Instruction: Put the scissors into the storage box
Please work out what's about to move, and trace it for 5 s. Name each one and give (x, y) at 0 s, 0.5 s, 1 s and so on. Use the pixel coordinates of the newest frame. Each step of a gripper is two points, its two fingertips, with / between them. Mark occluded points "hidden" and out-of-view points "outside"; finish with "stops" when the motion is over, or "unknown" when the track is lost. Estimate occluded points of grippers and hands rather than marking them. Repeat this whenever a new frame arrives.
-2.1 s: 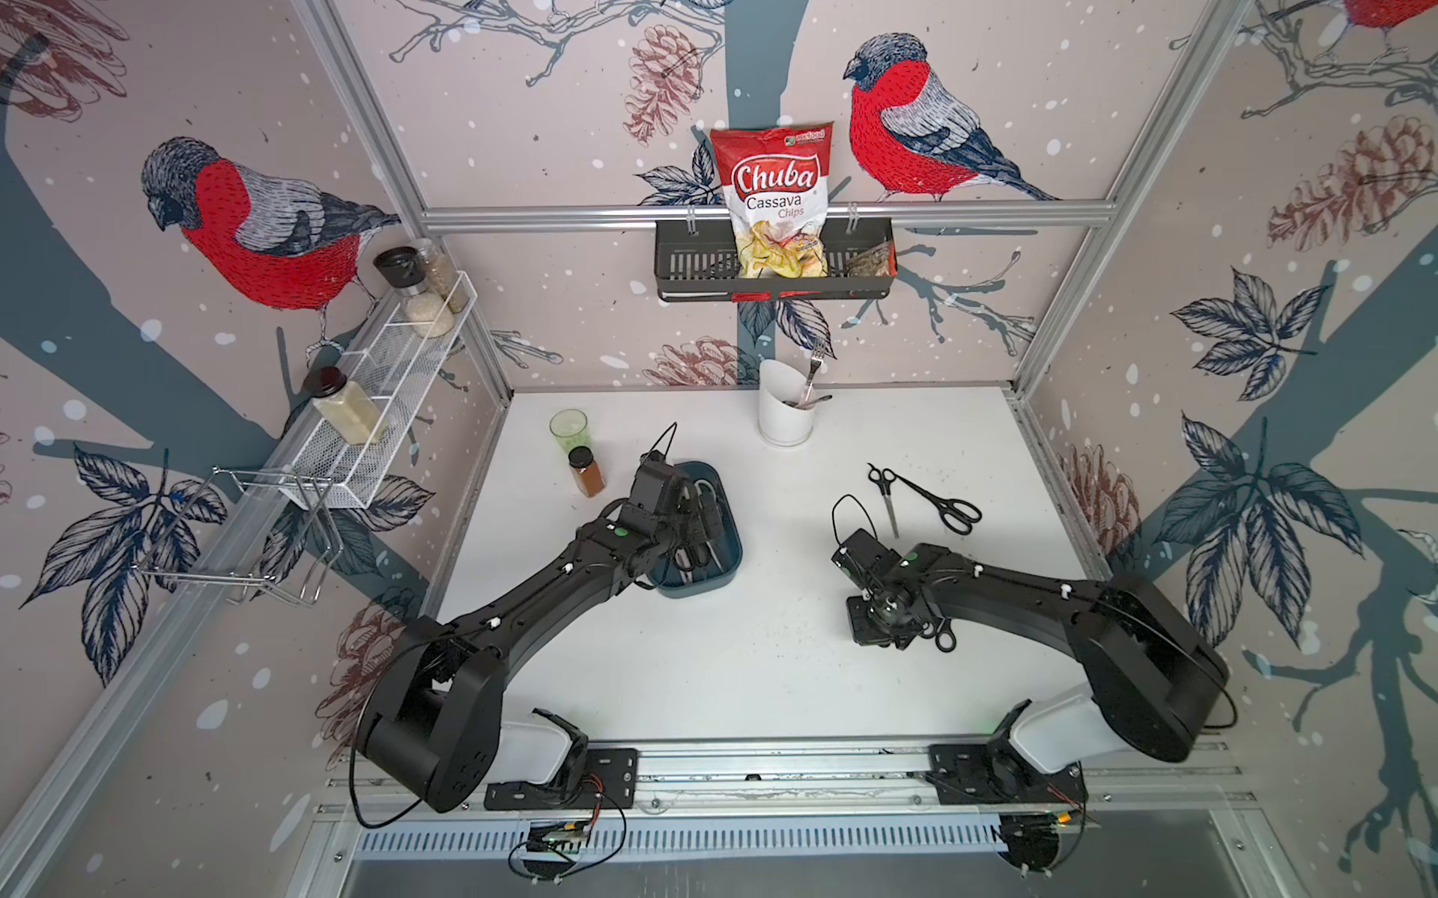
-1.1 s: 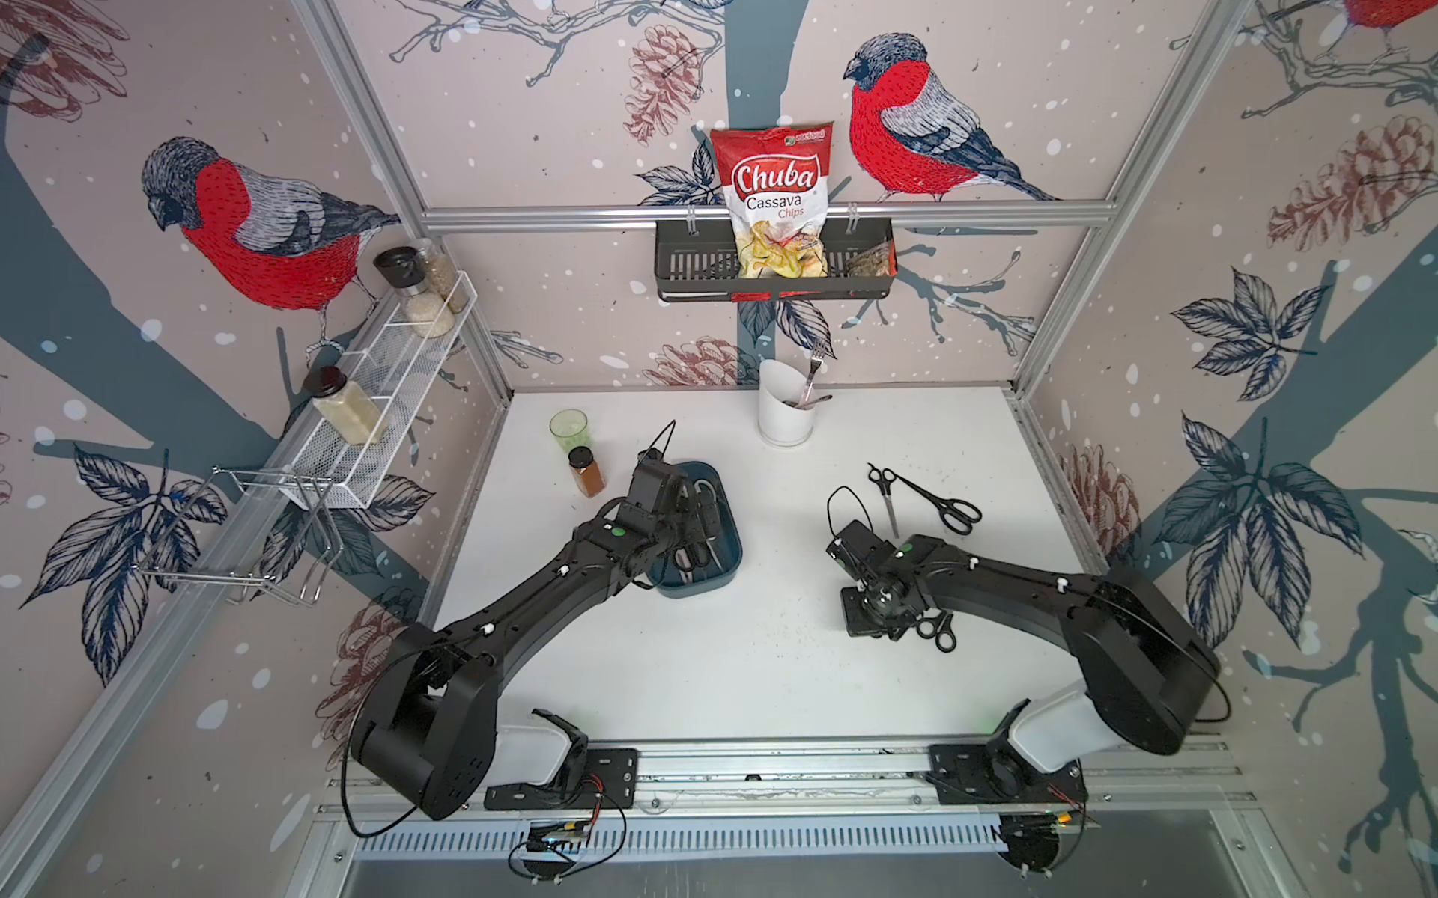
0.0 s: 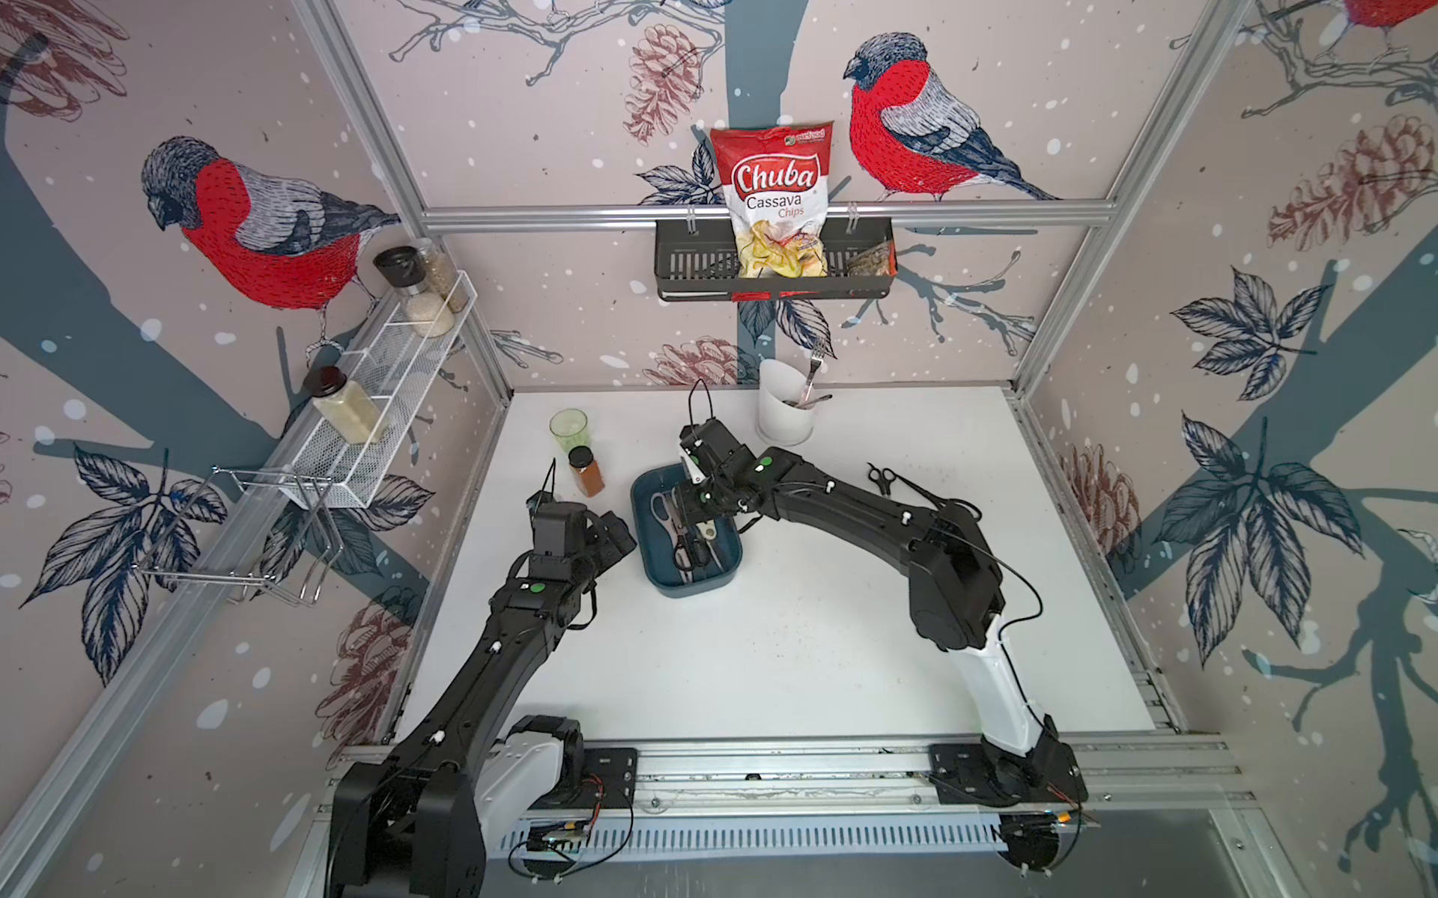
small black-handled scissors: (701, 516) (694, 546) (694, 546) (694, 546) (694, 546) (694, 546) hidden (694, 546) stops
robot's left gripper: (581, 555)/(623, 524) (580, 555)/(622, 524) (582, 550)/(624, 520) (590, 540)/(631, 511) (627, 538)/(671, 516) (669, 538)/(716, 525) (693, 536)/(741, 527) stops
robot's right gripper: (681, 506)/(684, 506) (681, 543)/(684, 542) (676, 546)/(690, 542) (691, 508)/(710, 505) (789, 513)/(807, 517) (865, 556)/(881, 561) (919, 596)/(936, 602) (917, 615)/(934, 621) (913, 624)/(930, 630) stops

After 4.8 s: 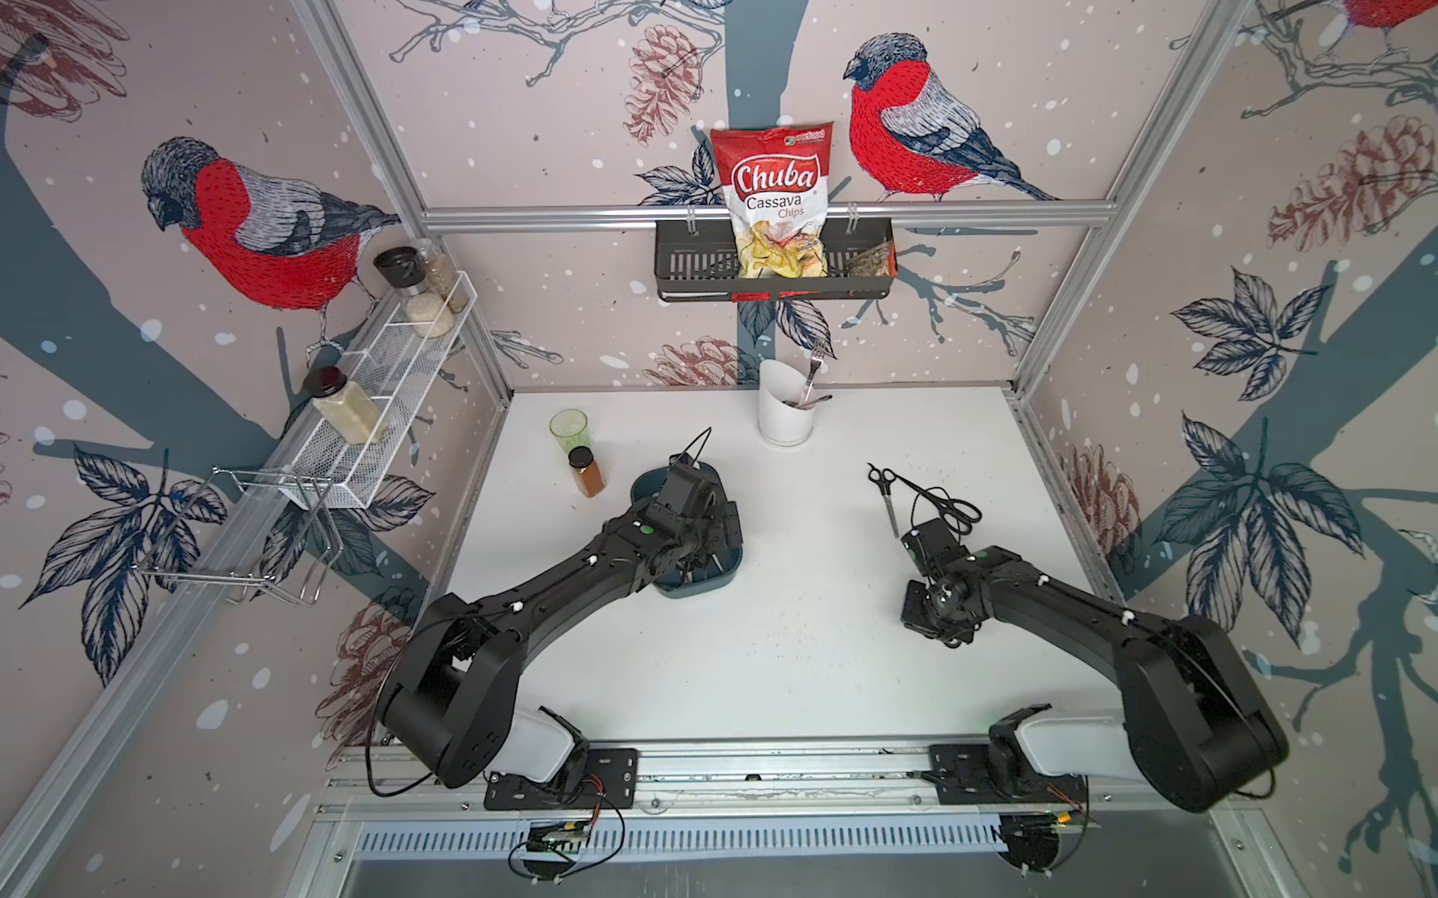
small black-handled scissors: (944, 615) (944, 615) (907, 581) (811, 537) (721, 528) (690, 540) stops
robot's left gripper: (687, 527)/(737, 519) (687, 527)/(737, 519) (686, 527)/(736, 520) (628, 539)/(673, 515) (583, 565)/(622, 532) (576, 569)/(613, 534) (575, 567)/(612, 531) (580, 555)/(616, 521) (620, 538)/(661, 511) (659, 532)/(702, 512) (664, 529)/(707, 510)
robot's right gripper: (919, 629)/(926, 632) (920, 629)/(924, 631) (893, 594)/(898, 595) (792, 535)/(796, 535) (694, 515)/(698, 515) (667, 556)/(671, 555) (664, 557)/(678, 553) (673, 517)/(691, 513) (751, 482)/(768, 483) (849, 484)/(866, 488) (870, 469)/(886, 471)

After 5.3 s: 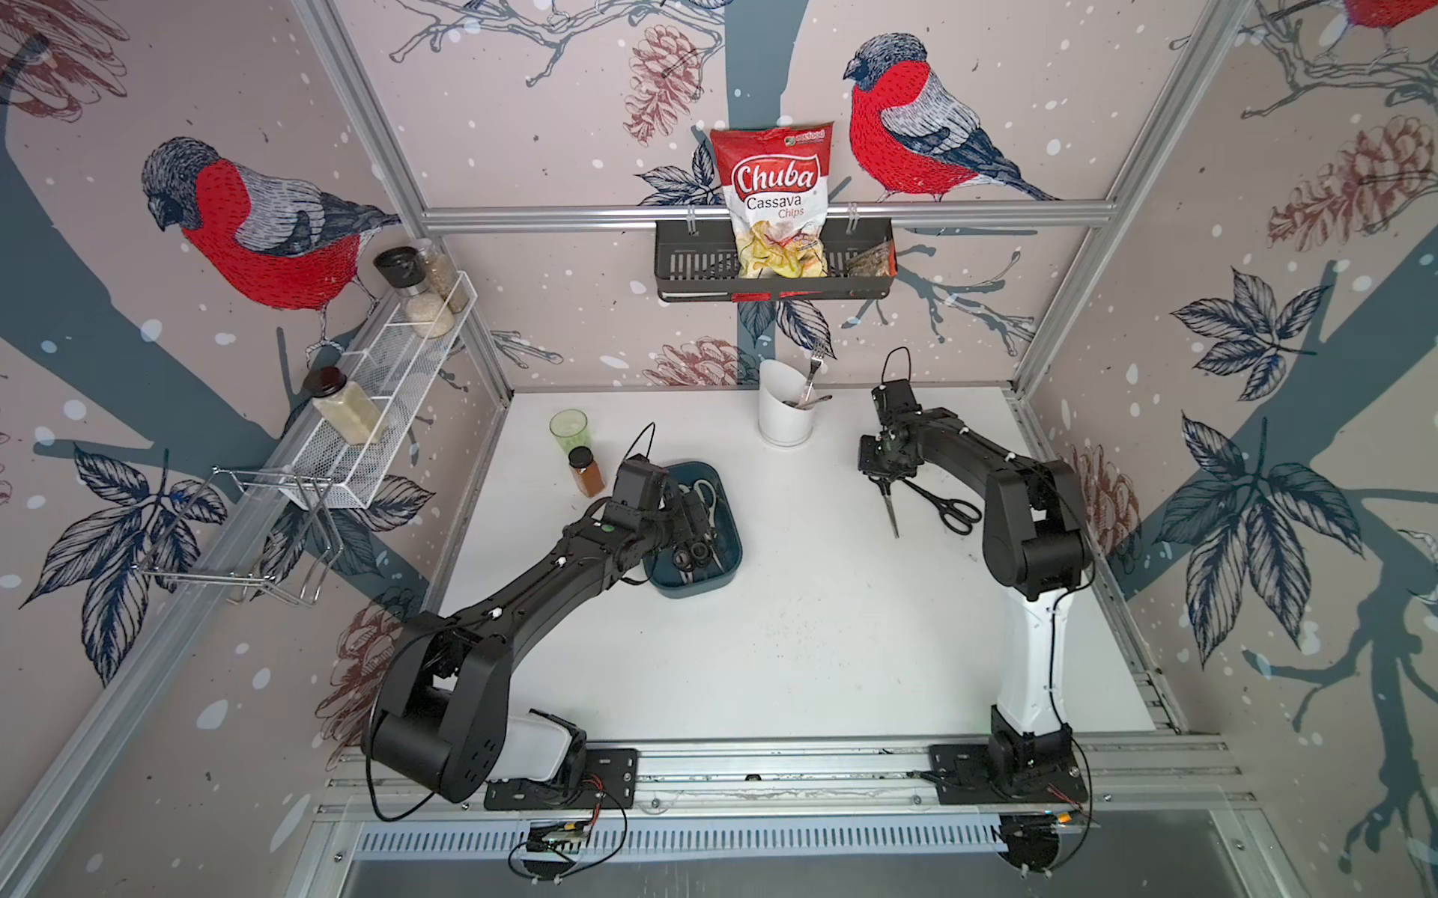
slim black-handled scissors: (885, 496) (886, 497) (888, 497) (888, 493) (883, 491) (852, 489) (775, 492) (705, 503) (698, 515) stops
robot's left gripper: (663, 529)/(707, 511) (658, 532)/(703, 514) (656, 531)/(702, 513) (656, 533)/(701, 515) (655, 532)/(701, 514) (633, 537)/(675, 513) (600, 555)/(640, 524) (585, 569)/(624, 536) (584, 569)/(623, 536) (583, 568)/(623, 535) (591, 556)/(630, 526)
robot's right gripper: (864, 467)/(879, 469) (859, 473)/(873, 474) (862, 477)/(874, 478) (859, 478)/(863, 478) (859, 477)/(862, 477) (829, 465)/(831, 465) (735, 463)/(737, 463) (664, 471)/(666, 471) (667, 497)/(669, 498) (668, 490)/(680, 492) (692, 471)/(708, 472)

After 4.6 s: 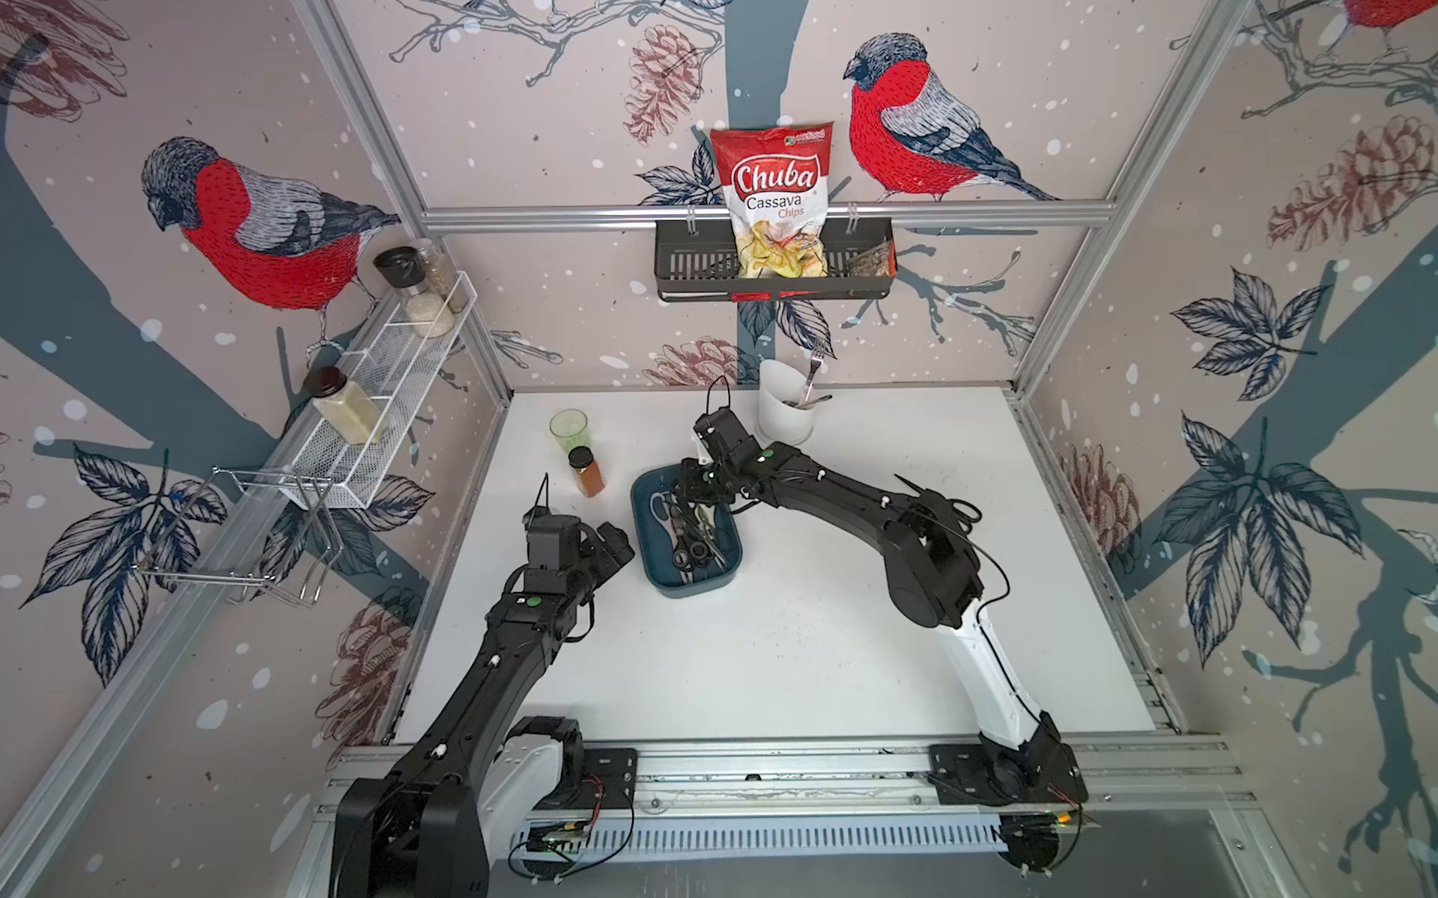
robot's left gripper: (583, 567)/(623, 534) (594, 555)/(634, 526) (641, 526)/(686, 509) (700, 520)/(748, 516) (713, 528)/(762, 526) (709, 526)/(758, 524) (702, 526)/(752, 524) stops
robot's right gripper: (669, 488)/(682, 490) (706, 470)/(721, 472) (827, 479)/(843, 486) (941, 505)/(958, 516) (945, 507)/(973, 520) (927, 504)/(955, 515) (899, 514)/(928, 520) (907, 499)/(922, 502) (900, 513)/(912, 514) stops

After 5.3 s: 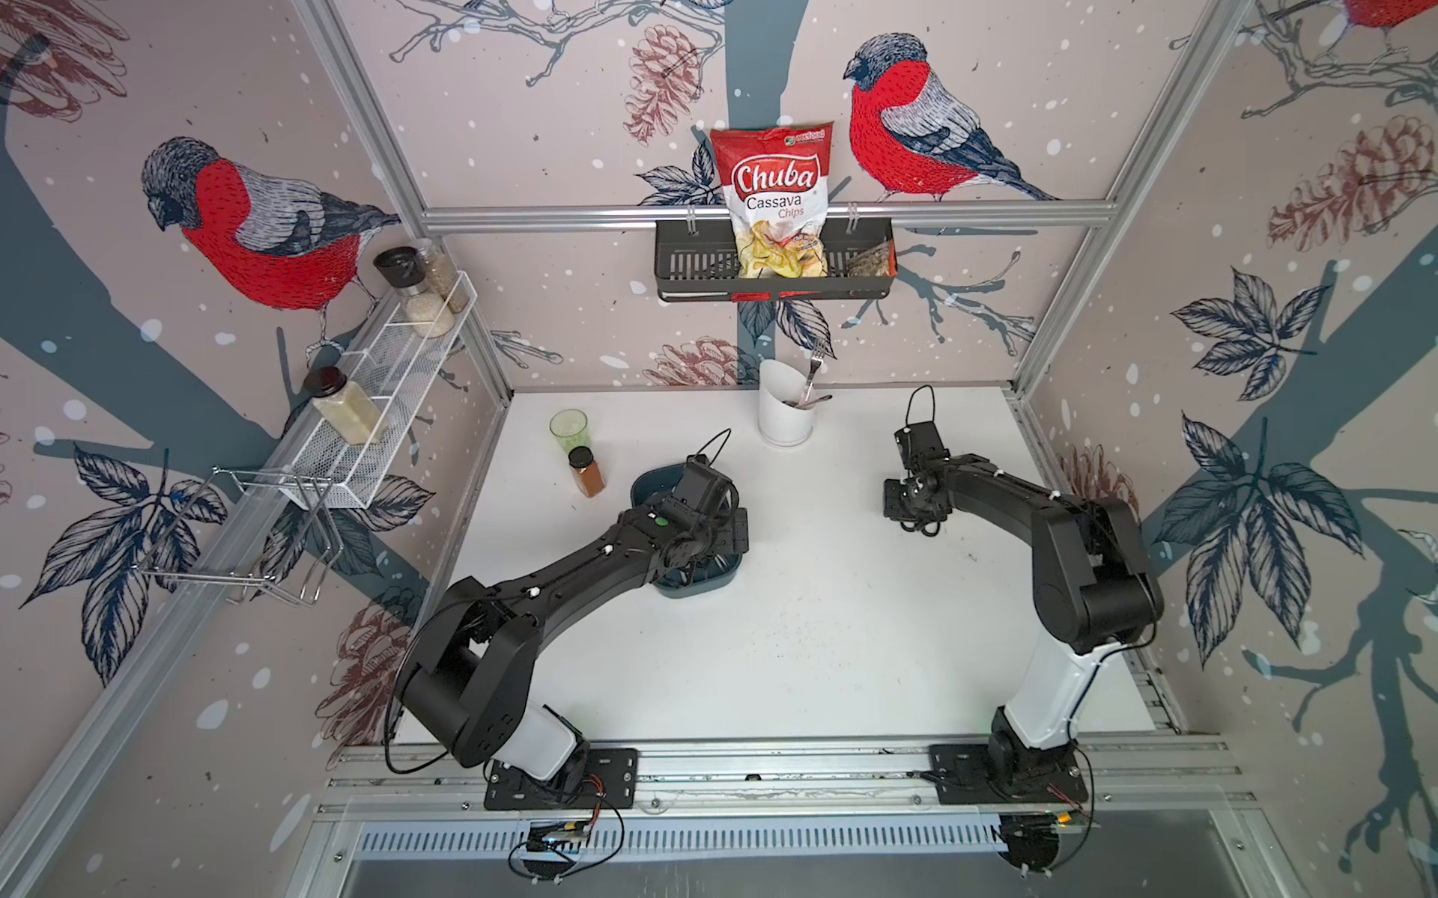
large all-black scissors: (919, 498) (919, 498) (917, 498) (910, 499) (862, 503) (745, 501) (691, 522) stops
robot's left gripper: (692, 529)/(743, 527) (691, 526)/(742, 525) (690, 525)/(741, 523) (689, 526)/(740, 524) (656, 522)/(706, 511) (580, 542)/(624, 512) (557, 566)/(597, 530) (552, 566)/(591, 529) (541, 522)/(591, 501) (541, 517)/(594, 508) (557, 512)/(611, 507)
robot's right gripper: (895, 510)/(908, 511) (897, 519)/(907, 520) (898, 517)/(902, 517) (896, 519)/(899, 519) (844, 519)/(848, 519) (733, 524)/(737, 524) (681, 537)/(685, 536) (669, 538)/(690, 532) (870, 478)/(895, 482) (972, 517)/(999, 524) (960, 495)/(1016, 509)

